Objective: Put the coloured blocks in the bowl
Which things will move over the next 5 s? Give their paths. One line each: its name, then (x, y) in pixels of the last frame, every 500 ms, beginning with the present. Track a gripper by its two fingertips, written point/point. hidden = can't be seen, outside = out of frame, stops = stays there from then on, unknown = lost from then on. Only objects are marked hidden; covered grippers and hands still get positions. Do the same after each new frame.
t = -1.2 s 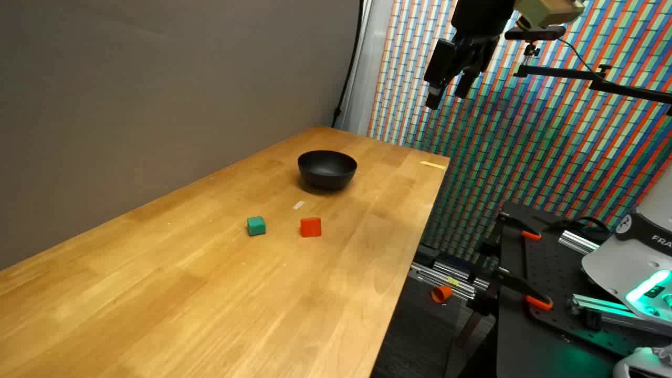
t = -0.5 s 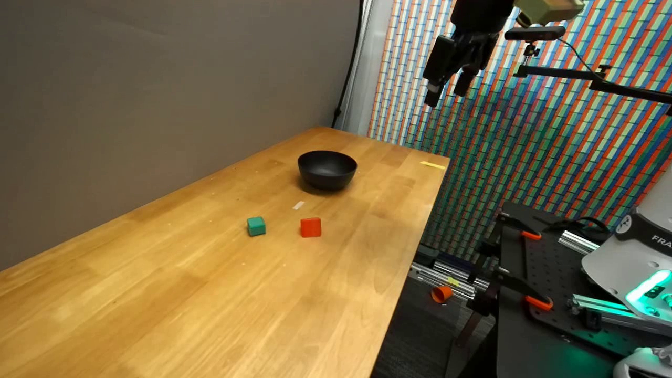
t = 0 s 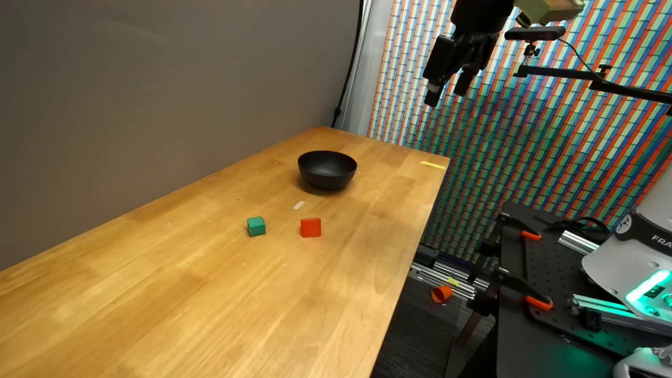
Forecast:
red block: (311, 227) (311, 227) (311, 227) (311, 227) (311, 227) (311, 227) (311, 227) (313, 226) (319, 204) (326, 161) (326, 165)
gripper: (457, 93)/(431, 104) (457, 93)/(431, 104) (431, 108)/(399, 118) (367, 144)/(335, 154) (326, 174)/(293, 184) (326, 187)/(292, 198) (328, 205)/(292, 216) (328, 219)/(302, 227) (325, 211)/(307, 216) (332, 152)/(317, 157) (341, 139)/(316, 147)

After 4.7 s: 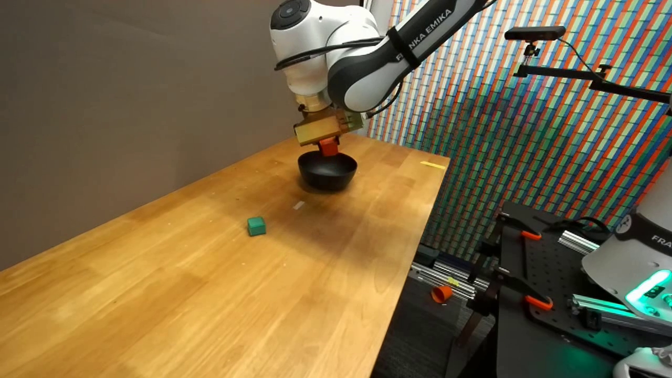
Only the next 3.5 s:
red block: (329, 147) (324, 172) stops
green block: (256, 226) (256, 226) (256, 226) (256, 226) (261, 225) (267, 223) (292, 199) (318, 175)
gripper: (335, 142)/(320, 147) (335, 148)/(304, 156) (298, 172)/(260, 175) (279, 205)/(239, 208) (268, 217)/(242, 220) (274, 220)/(258, 222) (292, 158)/(279, 160) (328, 130)/(309, 133)

